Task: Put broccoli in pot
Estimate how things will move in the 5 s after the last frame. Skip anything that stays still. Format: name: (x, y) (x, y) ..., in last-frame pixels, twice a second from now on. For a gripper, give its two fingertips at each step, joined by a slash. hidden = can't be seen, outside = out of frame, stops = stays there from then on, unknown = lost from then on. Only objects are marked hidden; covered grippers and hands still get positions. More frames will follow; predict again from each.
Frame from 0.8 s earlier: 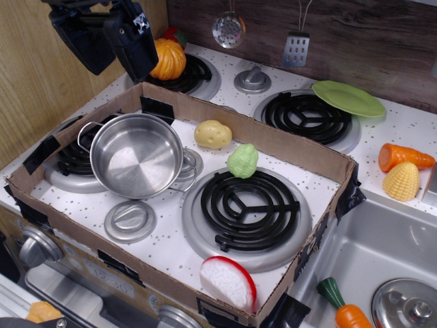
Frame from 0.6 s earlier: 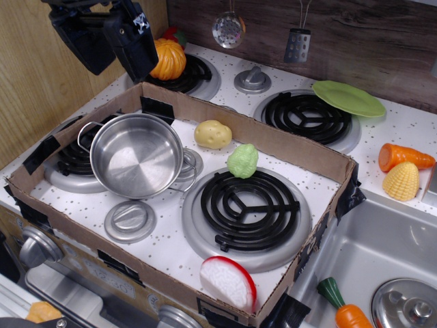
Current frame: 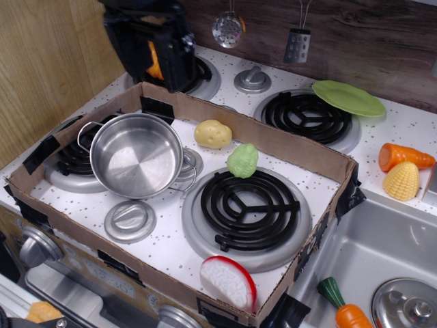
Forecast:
green toy broccoli: (242, 161) (242, 161) (242, 161) (242, 161) (242, 161) (242, 161) (242, 161) (240, 153) (235, 140) (213, 129) (184, 149)
black robot gripper: (137, 77)/(174, 91) (161, 79)/(201, 97) (189, 100)/(227, 120) (221, 124)/(262, 143) (232, 138)/(272, 158) (222, 142)/(259, 161) (216, 153)/(254, 170) (216, 155)/(249, 170) (217, 150)/(243, 162) (196, 138)/(222, 149) (162, 135)/(189, 146)

